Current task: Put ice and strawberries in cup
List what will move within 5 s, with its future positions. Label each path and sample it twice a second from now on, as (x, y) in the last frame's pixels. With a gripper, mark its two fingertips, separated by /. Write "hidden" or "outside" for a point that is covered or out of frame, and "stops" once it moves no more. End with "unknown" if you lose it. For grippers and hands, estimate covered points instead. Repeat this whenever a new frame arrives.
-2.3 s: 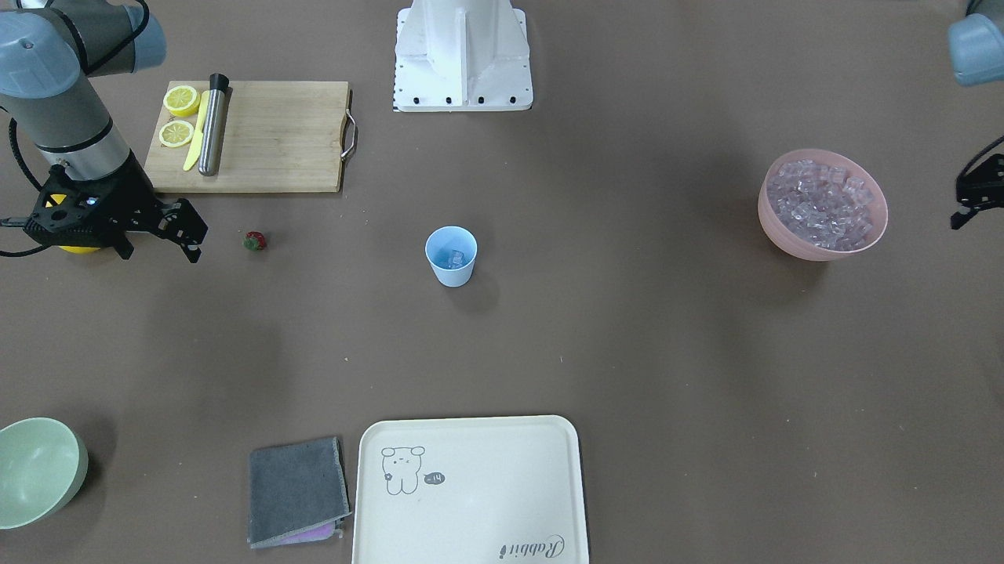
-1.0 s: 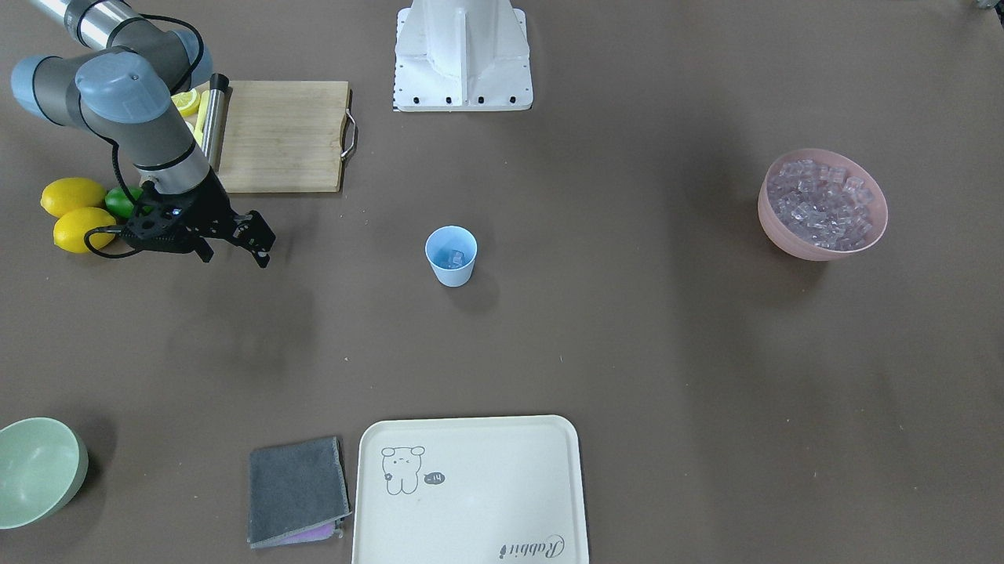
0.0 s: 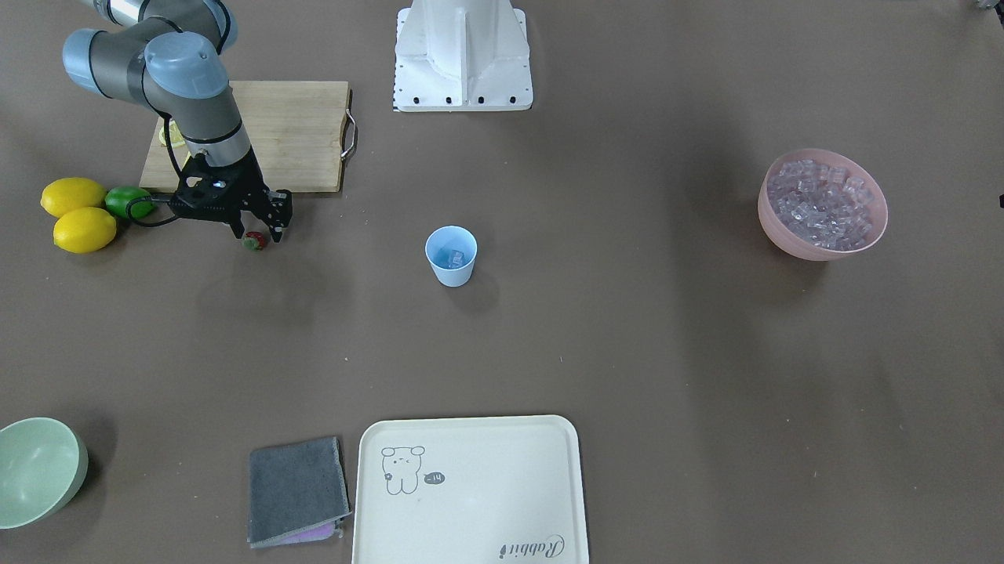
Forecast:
red strawberry: (254, 241) (256, 242) (258, 243) (264, 246) (308, 247) (368, 247) (428, 246) (445, 249) (445, 254) stops
robot's right gripper: (280, 238)/(235, 233) (271, 235)/(249, 233) (268, 237)/(253, 235) (268, 240)/(253, 239) (317, 243)/(303, 241) (394, 242)/(380, 240) (446, 240)/(431, 238) (457, 239)/(443, 237) (466, 239)/(432, 235) (462, 233)/(405, 226) (361, 255)/(299, 249)

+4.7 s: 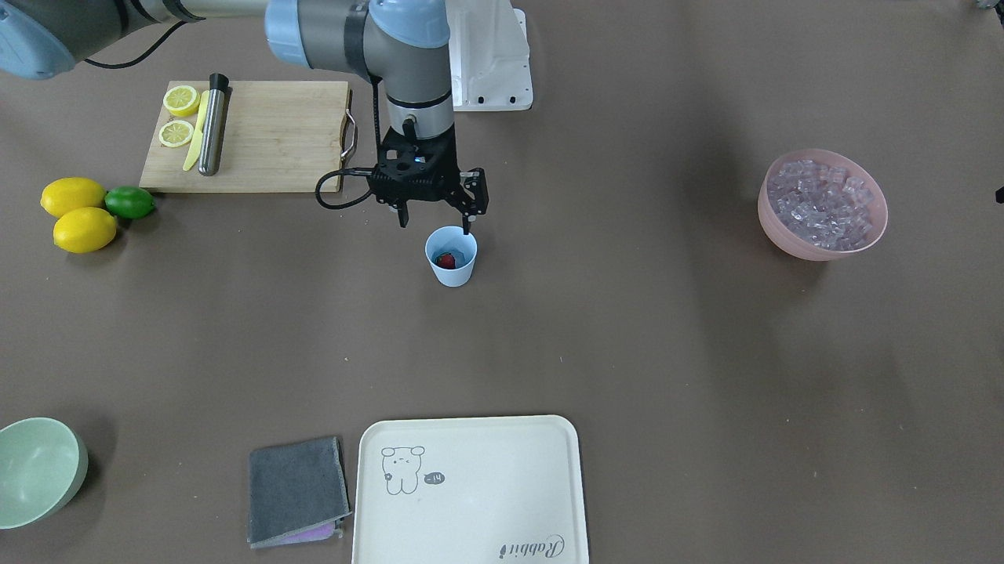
robot's right gripper: (436, 238)/(378, 230) (326, 259)/(261, 255) (166, 263)/(90, 269) outside outside outside outside outside outside outside outside

